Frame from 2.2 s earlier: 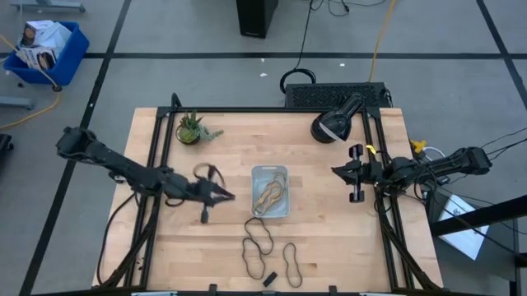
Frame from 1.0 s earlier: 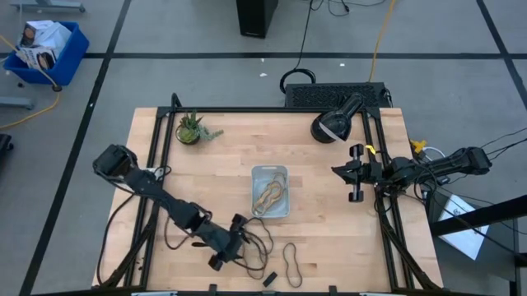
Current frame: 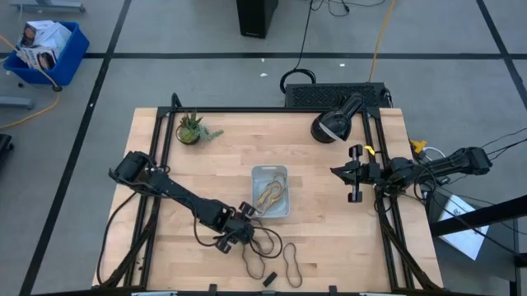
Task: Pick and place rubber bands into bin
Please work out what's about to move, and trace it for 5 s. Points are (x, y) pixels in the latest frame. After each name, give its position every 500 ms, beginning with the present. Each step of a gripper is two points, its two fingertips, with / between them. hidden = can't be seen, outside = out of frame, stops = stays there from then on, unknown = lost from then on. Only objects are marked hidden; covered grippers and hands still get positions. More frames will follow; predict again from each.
black rubber band: (259, 236) (259, 236) (252, 238) (234, 211) (218, 193) (211, 189) (221, 183) (249, 181) (272, 188) (270, 186) (268, 186)
robot's left gripper: (246, 226)/(242, 233) (245, 230)/(244, 230) (248, 225)/(248, 225) (233, 204)/(233, 204) (217, 186)/(217, 186) (209, 183)/(209, 184) (211, 172)/(211, 172) (249, 170)/(249, 170) (270, 179)/(270, 179) (268, 178)/(268, 186) (253, 173)/(253, 175)

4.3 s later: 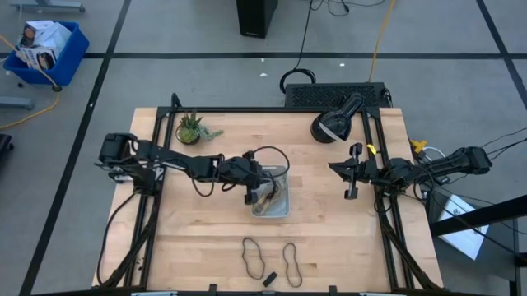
black rubber band: (292, 265) (292, 265) (292, 265) (292, 265) (292, 265) (292, 265) (292, 265) (292, 265) (292, 265) (293, 266) (287, 247)
robot's left gripper: (268, 178)/(269, 181) (263, 174)/(263, 184) (234, 180)/(234, 180) (217, 172)/(217, 172) stops
robot's right gripper: (328, 166)/(328, 166) (328, 166)/(328, 166) (328, 167)/(328, 167) (327, 168)/(327, 168) (327, 168)/(327, 168) (321, 187)/(321, 187) (297, 225)/(297, 225) (289, 248)/(285, 239) (286, 251)/(282, 241) (288, 249)/(286, 246) (281, 235)/(281, 235)

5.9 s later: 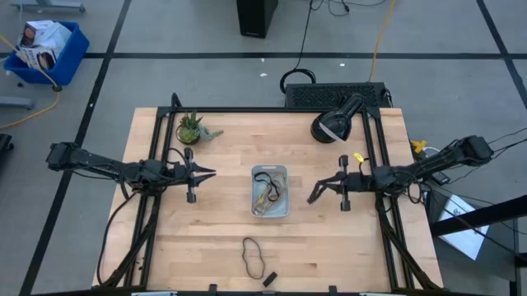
black rubber band: (315, 192) (317, 188) (310, 188) (279, 191) (269, 193) stops
robot's left gripper: (216, 171)/(216, 174) (216, 172)/(216, 173) (216, 171)/(216, 173) (216, 171)/(216, 173) (216, 172)/(216, 173) (216, 172)/(216, 173) (216, 172)/(216, 174) (216, 171)/(216, 173) (216, 171)/(216, 173) (216, 171)/(216, 173) (227, 196)/(227, 196)
robot's right gripper: (318, 182)/(318, 182) (319, 177)/(319, 177) (309, 175)/(309, 175) (274, 181)/(274, 181) (269, 182)/(269, 177) (269, 186)/(270, 173) (280, 174)/(280, 173) (311, 165)/(311, 165) (325, 166)/(325, 166) (328, 169)/(328, 169) (328, 170)/(328, 170)

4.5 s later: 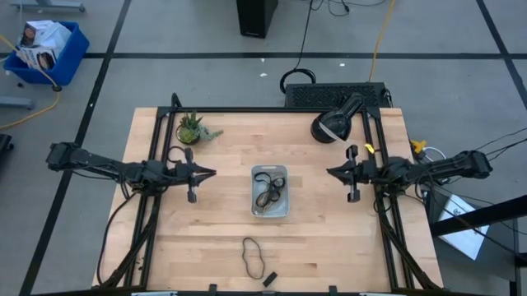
black rubber band: (254, 258) (254, 258) (254, 258) (254, 258) (251, 254) (236, 231) (221, 208) (223, 189) (236, 184) (260, 188) (270, 191)
robot's left gripper: (216, 171)/(216, 173) (227, 196)/(227, 196) (246, 236)/(246, 239) (251, 231)/(247, 243) (249, 235)/(247, 241) (248, 227)/(248, 227) (226, 197)/(226, 197) (221, 181)/(221, 181) (241, 168)/(241, 168) (269, 176)/(269, 176) (267, 174)/(267, 181)

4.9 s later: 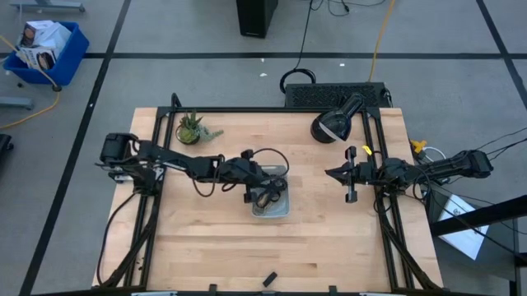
robot's left gripper: (267, 175)/(267, 179) (258, 167)/(259, 176) (240, 174)/(240, 174) (224, 172)/(224, 172) (212, 171)/(212, 171) (207, 177)/(207, 177) (207, 182)/(207, 182) stops

